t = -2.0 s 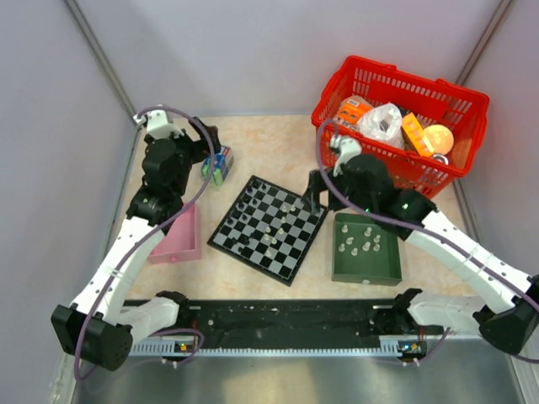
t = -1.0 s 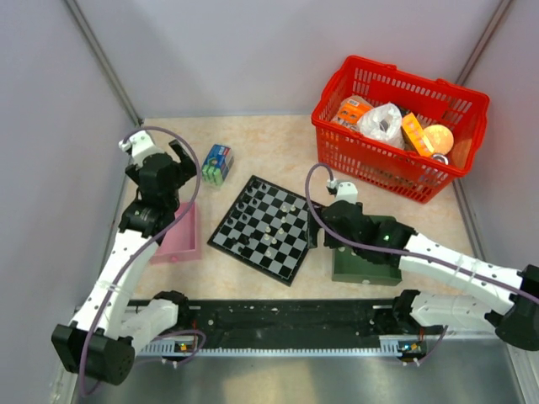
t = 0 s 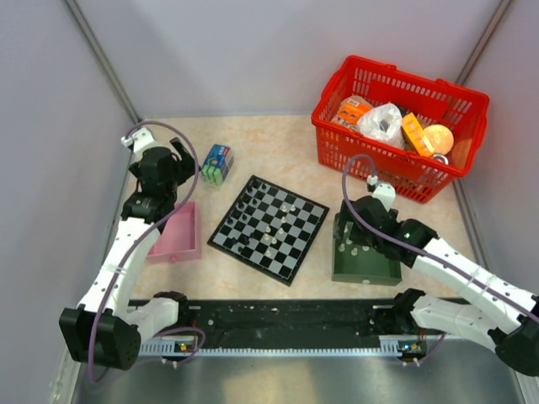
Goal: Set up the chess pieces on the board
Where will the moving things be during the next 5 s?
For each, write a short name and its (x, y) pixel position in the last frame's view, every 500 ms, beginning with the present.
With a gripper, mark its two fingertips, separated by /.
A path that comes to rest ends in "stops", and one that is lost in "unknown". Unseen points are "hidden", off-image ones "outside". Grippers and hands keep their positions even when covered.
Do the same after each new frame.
robot's left gripper: (163, 174)/(189, 158) (160, 173)/(187, 157) (158, 174)/(185, 157) (158, 174)/(184, 157) (158, 174)/(184, 157) (158, 174)/(184, 157) (158, 176)/(184, 159) (193, 178)/(215, 171) (218, 224)/(235, 220) (221, 232)/(234, 229) (225, 232)/(236, 230)
robot's right gripper: (337, 227)/(367, 233) (333, 220)/(361, 225) (332, 213)/(359, 219) (331, 212)/(359, 217) (332, 210)/(359, 213) (329, 201)/(356, 202) (308, 197)/(330, 194) (305, 197)/(323, 195) (316, 192)/(332, 191) (317, 195)/(332, 194) (318, 196)/(333, 196)

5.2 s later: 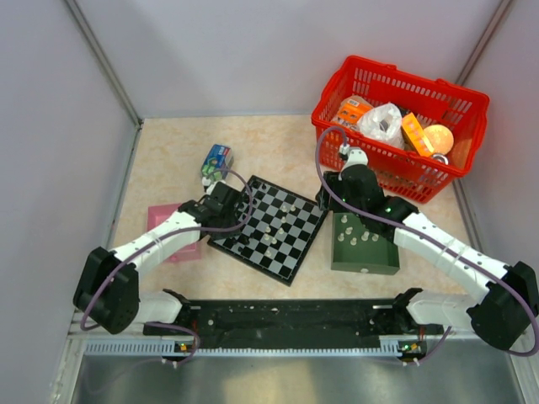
black chess piece: (234, 241) (234, 241) (234, 241) hidden hidden hidden (219, 237) stops
robot's left gripper: (225, 235)/(236, 233) (227, 239)/(235, 237) (227, 238)/(230, 237) (218, 236)/(221, 235) (215, 235)/(220, 234) (206, 231)/(227, 226) (231, 230)/(245, 229) (238, 238)/(249, 237) (242, 238)/(248, 237) (244, 238)/(246, 238) (233, 232)/(235, 232)

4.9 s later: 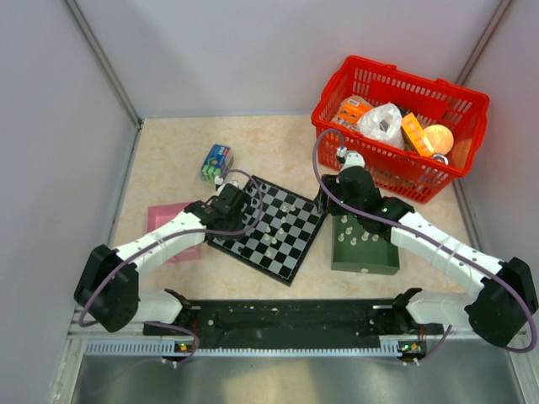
robot's left gripper: (236, 234)/(237, 234) (226, 229)/(228, 229) (224, 225)/(226, 224) (223, 225)/(225, 225) (223, 226)/(225, 226) (215, 227)/(231, 225) (226, 215)/(244, 212) (246, 230)/(255, 230) (249, 232)/(254, 232) (250, 232)/(251, 232) (236, 229)/(237, 229)

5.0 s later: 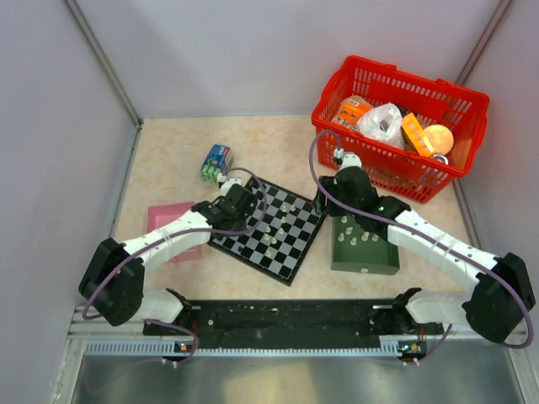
robot's left gripper: (237, 229)/(238, 229) (233, 230)/(234, 230) (233, 232)/(235, 232) (229, 232)/(238, 232) (222, 225)/(240, 223) (227, 242)/(241, 240) (234, 246)/(242, 246) (238, 245)/(240, 245) (232, 244)/(234, 244) (228, 240)/(230, 240) (227, 238)/(230, 238)

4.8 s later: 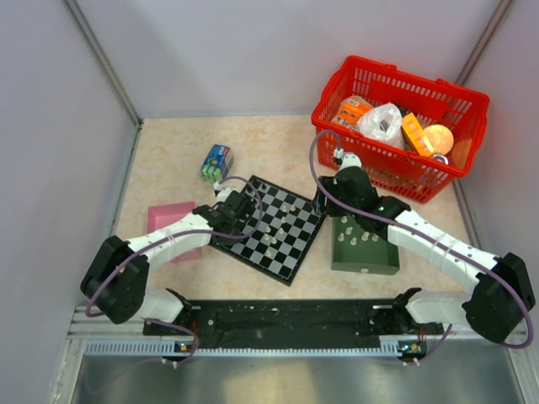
robot's left gripper: (228, 239)/(230, 238) (225, 238)/(230, 238) (218, 230)/(234, 229) (192, 165)/(222, 156) (179, 169)/(207, 158) (174, 170)/(202, 159) (176, 170)/(203, 158) stops
robot's right gripper: (313, 203)/(329, 202) (313, 203)/(329, 202) (312, 204)/(328, 203) (295, 204)/(311, 202) (290, 207)/(301, 206) (289, 207)/(295, 206) (293, 206)/(294, 206) (303, 204)/(304, 204) (307, 203)/(307, 203) stops

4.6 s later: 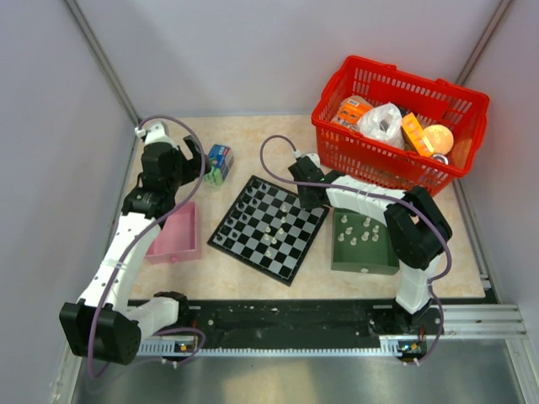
robot's right gripper: (308, 204)/(309, 204) (309, 203)/(311, 203) (307, 204)/(310, 204) (308, 203)/(311, 203) (295, 195)/(302, 194) (279, 202)/(286, 200) (280, 207)/(286, 206) (286, 206)/(287, 206) (297, 209)/(298, 209) (300, 210)/(301, 210) (301, 213)/(302, 212)

